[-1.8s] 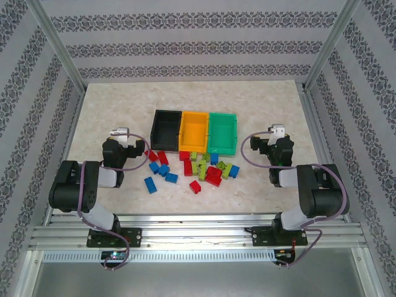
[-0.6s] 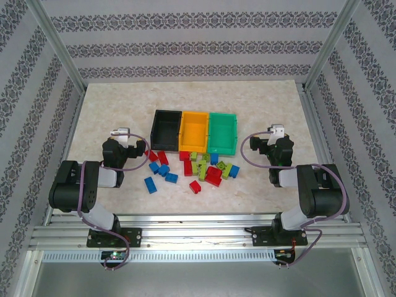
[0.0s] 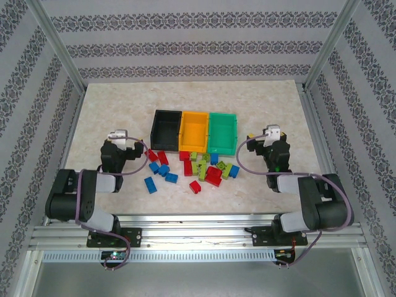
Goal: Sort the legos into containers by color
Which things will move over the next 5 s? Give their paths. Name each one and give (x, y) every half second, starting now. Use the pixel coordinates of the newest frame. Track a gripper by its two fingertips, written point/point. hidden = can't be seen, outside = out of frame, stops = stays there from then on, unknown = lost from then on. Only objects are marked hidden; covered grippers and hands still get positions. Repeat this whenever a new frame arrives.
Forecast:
small blue brick: (234, 171) (234, 171) hidden hidden hidden hidden hidden (222, 128) (222, 127) (222, 127) hidden
small blue brick: (214, 158) (214, 158) (214, 158) (212, 159) (211, 159) (210, 159) (210, 159) (210, 159) (208, 159) stops
small lime green brick: (221, 166) (221, 166) (221, 166) (219, 165) (218, 165) (217, 165) (217, 165) (217, 165) (215, 165) stops
robot's left gripper: (117, 138)/(138, 139) (114, 129)/(135, 127) (134, 143)/(149, 138) (137, 149)/(151, 143) stops
robot's right gripper: (252, 134)/(274, 132) (253, 128)/(275, 129) (228, 171)/(241, 173) (230, 171)/(242, 173) (227, 169)/(238, 171) (230, 165)/(235, 165) (221, 132)/(232, 133) (222, 164)/(232, 164) (216, 168)/(225, 168) (221, 164)/(225, 164) (197, 129)/(201, 129)

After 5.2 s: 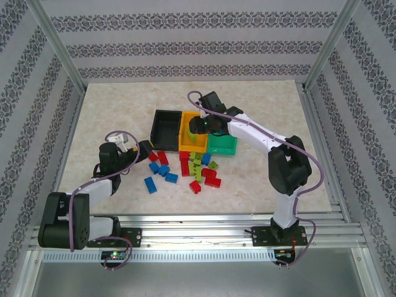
red brick: (151, 155) (151, 155) (151, 155) hidden hidden hidden hidden (154, 126) (168, 135) stops
robot's left gripper: (137, 148)/(150, 143) (137, 151)/(150, 145) (131, 155)/(144, 149) (140, 160)/(155, 156) (140, 160)/(155, 156) (145, 159)/(153, 156) (143, 156)/(147, 155) (152, 134)/(155, 133) (151, 142)/(161, 140) (154, 160)/(164, 159) (156, 158)/(167, 157)
robot's right gripper: (192, 128)/(200, 127) (205, 146)/(213, 145) (214, 154)/(222, 152) (213, 152)/(221, 150) (213, 151)/(221, 149) (212, 151)/(220, 150) (211, 152)/(219, 151) (211, 151)/(219, 150) (215, 150)/(223, 149) stops

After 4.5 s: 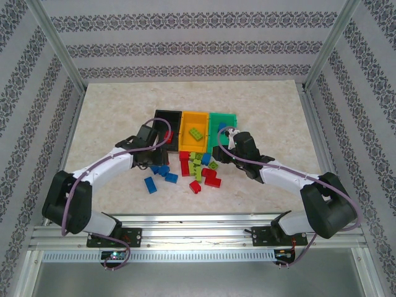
red brick: hidden hidden hidden (162, 158) hidden (170, 138) stops
robot's left gripper: (154, 160)/(164, 159) (156, 157)/(168, 157) (156, 160)/(167, 160) (159, 155)/(164, 155) (162, 131)/(169, 131) (155, 138)/(168, 138) (152, 149)/(163, 149) (151, 156)/(161, 155) (153, 152)/(163, 152) stops
robot's right gripper: (214, 149)/(222, 149) (215, 149)/(223, 148) (215, 148)/(223, 148) (215, 149)/(222, 148) (215, 149)/(222, 148) (214, 149)/(221, 149) (210, 151)/(218, 150) (209, 166)/(217, 165) (202, 158)/(212, 158) (200, 157)/(211, 156) (207, 159)/(213, 158)

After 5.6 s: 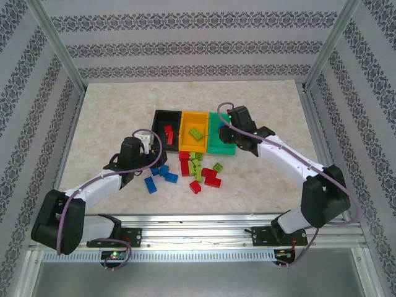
robot's right gripper: (223, 132)/(229, 133) (221, 130)/(230, 130) (221, 143)/(230, 142) (217, 147)/(225, 145) (195, 161)/(202, 158) (196, 173)/(204, 170) (189, 173)/(198, 170) (187, 175)/(197, 172) (192, 174)/(196, 172) (196, 161)/(200, 160) (194, 127)/(200, 127)

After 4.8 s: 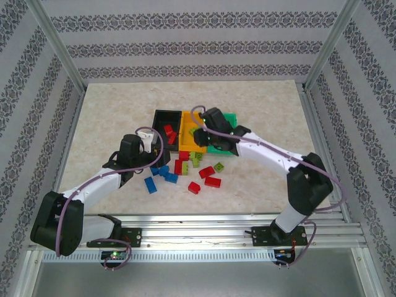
long lime green brick: hidden (192, 140) (196, 134) (196, 134) (196, 134) (196, 134) (196, 134) (196, 134) (196, 134) (196, 134) hidden
small blue brick: (163, 170) (163, 170) (163, 170) (163, 170) (163, 170) (163, 170) (163, 170) (166, 171) hidden (220, 122) (217, 125)
robot's left gripper: (160, 152)/(169, 153) (160, 154)/(170, 155) (159, 155)/(169, 156) (158, 158)/(168, 158) (157, 165)/(167, 165) (162, 164)/(171, 166) (161, 165)/(169, 167) (164, 165)/(171, 166) (182, 133)/(189, 135) (213, 113)/(220, 114) (205, 122)/(216, 124)
robot's right gripper: (197, 137)/(202, 136) (193, 130)/(199, 129) (210, 152)/(217, 150) (217, 157)/(224, 155) (215, 156)/(222, 154) (215, 156)/(222, 154) (215, 156)/(222, 154) (215, 155)/(222, 153) (227, 151)/(234, 150) (241, 147)/(247, 149) (239, 147)/(245, 149)

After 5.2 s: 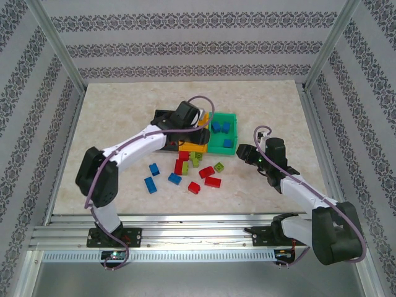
long red brick: (178, 167) hidden hidden hidden hidden hidden hidden hidden (167, 123) stops
robot's left gripper: (196, 134)/(206, 137) (178, 159)/(189, 162) (176, 167)/(186, 170) (168, 169)/(180, 172) (175, 165)/(186, 168) (174, 165)/(183, 168) (170, 158)/(176, 159) (158, 124)/(166, 124) (160, 132)/(171, 132) (160, 145)/(170, 146) (156, 151)/(165, 152)
robot's right gripper: (238, 147)/(244, 150) (234, 150)/(240, 152) (229, 151)/(235, 153) (227, 151)/(234, 152) (227, 151)/(234, 152) (227, 152)/(234, 153) (227, 152)/(234, 153) (226, 152)/(233, 153) (224, 153)/(231, 154) (220, 154)/(227, 154) (215, 171)/(225, 170)

